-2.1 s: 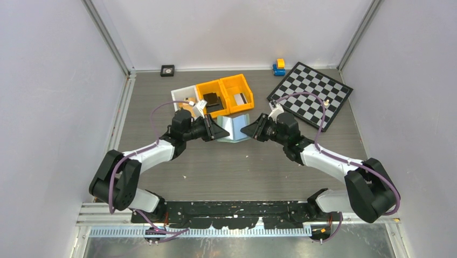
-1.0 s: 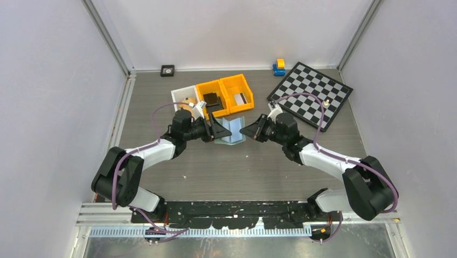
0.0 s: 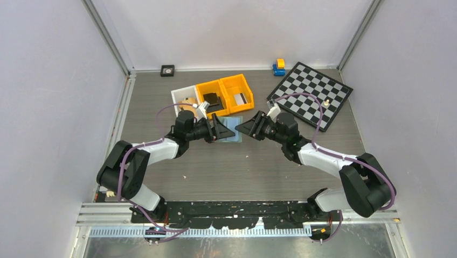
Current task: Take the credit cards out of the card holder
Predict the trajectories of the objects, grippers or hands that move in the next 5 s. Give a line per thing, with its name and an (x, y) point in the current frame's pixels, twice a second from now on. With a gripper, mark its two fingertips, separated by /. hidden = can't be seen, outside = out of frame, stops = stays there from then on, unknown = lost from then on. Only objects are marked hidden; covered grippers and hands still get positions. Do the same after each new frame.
pale green card holder: (228, 130) (227, 130) (227, 131) (230, 133) (237, 141) (241, 152) (243, 156) (242, 156) (243, 154) (243, 150) (236, 143)
robot's left gripper: (228, 137)/(235, 134) (228, 136)/(235, 133) (228, 137)/(235, 133) (228, 136)/(235, 133) (229, 136)/(234, 134) (226, 139)/(233, 136) (234, 148)/(250, 155) (227, 155)/(244, 164) (230, 156)/(240, 161) (233, 156)/(240, 157) (227, 151)/(232, 150)
robot's right gripper: (236, 128)/(240, 130) (238, 128)/(239, 129) (238, 129)/(238, 129) (238, 130)/(240, 131) (237, 132)/(238, 133) (237, 136)/(242, 138) (248, 128)/(262, 133) (257, 129)/(271, 134) (255, 128)/(268, 134) (252, 130)/(265, 135) (250, 131)/(261, 138)

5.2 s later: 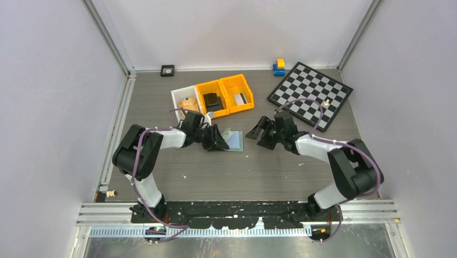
robot's left gripper: (226, 149)/(229, 147) (223, 148)/(228, 146) (221, 143)/(234, 142) (218, 141)/(236, 144) (217, 142)/(235, 149) (220, 135)/(237, 145) (214, 133)/(232, 141) (219, 137)/(235, 144) (222, 136)/(232, 139) (228, 140)/(229, 140) (228, 138)/(229, 138)
robot's right gripper: (247, 136)/(257, 143) (236, 139)/(241, 143) (236, 141)/(238, 143) (236, 142)/(237, 143) (235, 143)/(237, 144) (238, 140)/(242, 143) (246, 137)/(252, 141) (249, 135)/(255, 140) (248, 136)/(254, 139) (246, 137)/(254, 143) (245, 131)/(254, 140)

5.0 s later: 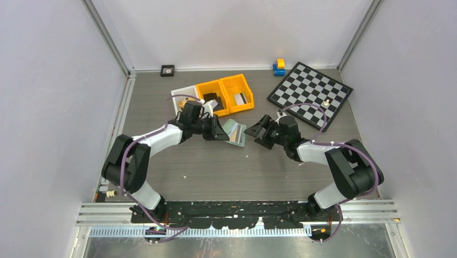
pale green card holder: (234, 133) (237, 129) (238, 132) (233, 140) (234, 142) (237, 139) (238, 137) (237, 136) (236, 134) (236, 131) (238, 122)
robot's left gripper: (228, 139)/(229, 139) (233, 133)/(234, 133) (220, 136)/(232, 134) (220, 136)/(235, 138) (221, 140)/(238, 143) (200, 141)/(218, 139) (216, 138)/(230, 137) (221, 141)/(233, 138) (226, 136)/(235, 135) (215, 127)/(228, 127) (194, 122)/(210, 116)
robot's right gripper: (245, 132)/(255, 140) (240, 129)/(243, 133) (241, 135)/(242, 135) (242, 142)/(243, 142) (241, 144)/(242, 144) (247, 140)/(248, 140) (245, 140)/(247, 140) (243, 138)/(244, 139) (244, 136)/(245, 137) (245, 133)/(246, 134) (247, 127)/(248, 127)

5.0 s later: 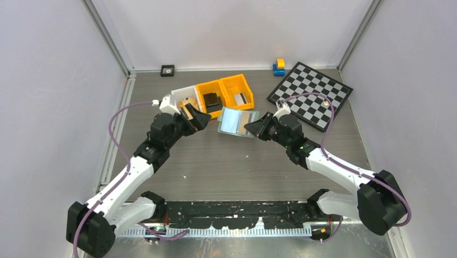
pale green card holder: (238, 122) (241, 123) (241, 123) (241, 121) (241, 121) (237, 122) (234, 125) (230, 125) stops
robot's left gripper: (195, 121)/(210, 115) (203, 133)/(218, 129) (211, 129)/(226, 129) (215, 129)/(229, 129) (222, 134)/(234, 133) (223, 130)/(232, 130) (226, 129)/(226, 129) (221, 129)/(221, 129) (221, 129)/(221, 129) (221, 131)/(222, 131) (223, 133)/(223, 133)

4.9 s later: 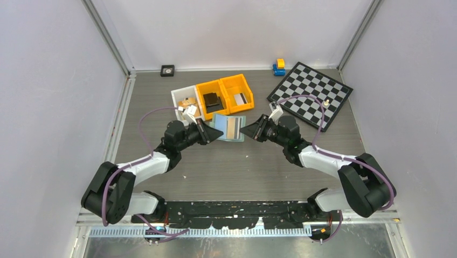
robot's left gripper: (222, 132)/(222, 132) (223, 133)/(224, 133) (224, 133)/(225, 133) (225, 132)/(225, 132) (223, 132)/(227, 132) (230, 133)/(231, 133) (227, 129)/(227, 129) (226, 129)/(226, 129) (225, 129)/(225, 129) (226, 133)/(226, 133) (229, 133)/(232, 133)

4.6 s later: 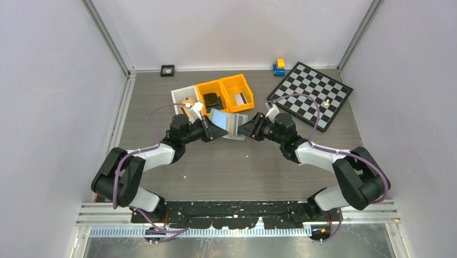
pale green card holder: (228, 125) (233, 129) (233, 132) (233, 135) (239, 132) (243, 136) (238, 133) (233, 127) stops
robot's left gripper: (227, 132)/(227, 132) (226, 133)/(234, 132) (229, 137)/(240, 136) (225, 140)/(237, 138) (227, 139)/(237, 137) (223, 139)/(233, 135) (218, 139)/(228, 134) (221, 130)/(228, 127) (221, 128)/(223, 127) (223, 132)/(227, 127) (221, 127)/(222, 125)
robot's right gripper: (236, 129)/(240, 131) (239, 132)/(240, 133) (238, 135)/(239, 135) (241, 138)/(243, 138) (247, 134)/(248, 134) (249, 136)/(251, 136) (248, 134)/(249, 134) (240, 130)/(241, 130) stops

